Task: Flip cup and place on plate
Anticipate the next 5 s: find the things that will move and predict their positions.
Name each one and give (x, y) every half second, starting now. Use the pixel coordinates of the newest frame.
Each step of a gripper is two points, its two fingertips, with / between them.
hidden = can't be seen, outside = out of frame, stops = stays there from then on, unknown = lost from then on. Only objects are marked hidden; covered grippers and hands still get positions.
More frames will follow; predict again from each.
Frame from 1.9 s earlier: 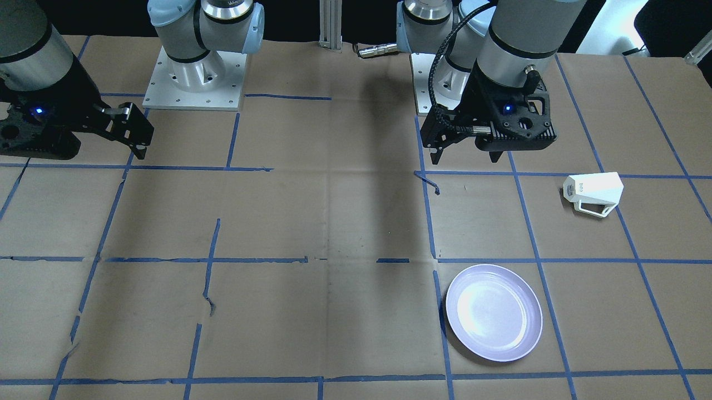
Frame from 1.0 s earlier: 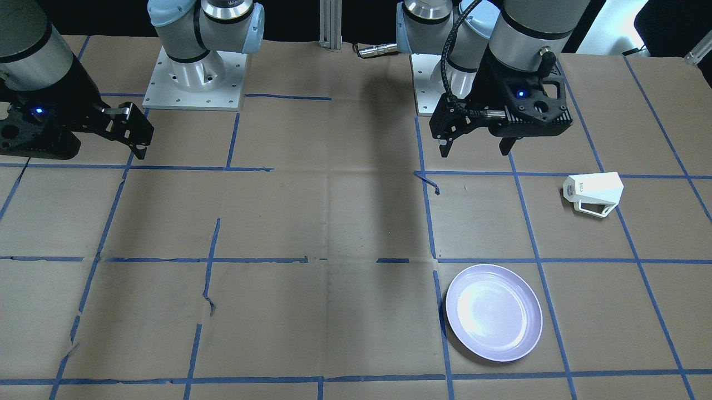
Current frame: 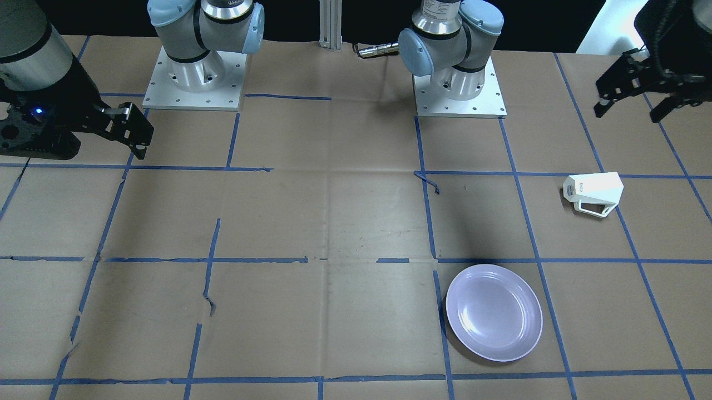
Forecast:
robot's left gripper: (661, 119)/(610, 114) outside/(697, 108) outside/(710, 110) (709, 145)/(681, 131) (672, 161)/(660, 146) (640, 170)/(640, 152) (623, 181)/(627, 160) (613, 185)/(619, 163) (607, 184)/(616, 163) (605, 185)/(615, 166) (605, 179)/(608, 174)

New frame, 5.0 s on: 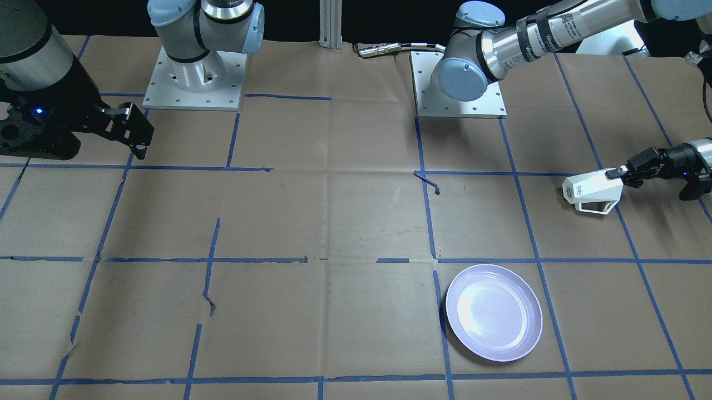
white faceted cup with handle: (593, 190) (607, 184) (626, 163) (623, 172) (604, 204) (585, 235) (562, 266) (534, 296) (516, 304) (502, 304) (502, 304)
robot's left gripper: (605, 179)/(607, 175) (620, 170)/(621, 169) (648, 144)/(648, 143) (652, 132)/(652, 131) (625, 163)/(625, 163) (578, 212)/(576, 212) (546, 250)/(544, 249) (521, 276)/(519, 275) (494, 297)/(492, 297) (486, 301)/(484, 301) (506, 300)/(482, 298)

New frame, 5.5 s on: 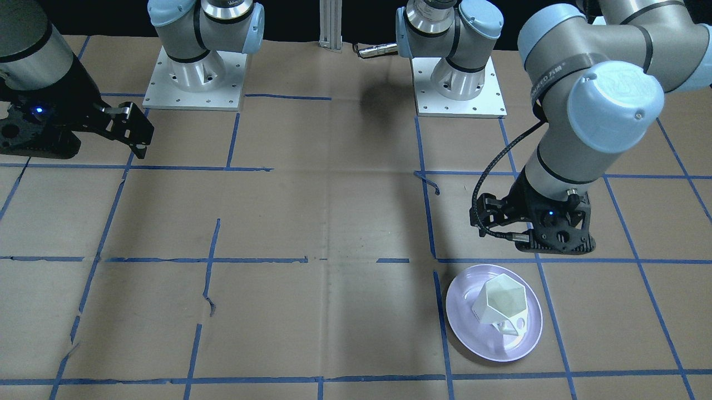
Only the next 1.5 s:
robot's left gripper: (534, 237)/(481, 234) (499, 182)/(446, 183) (483, 160)/(430, 160) (484, 154)/(431, 153)

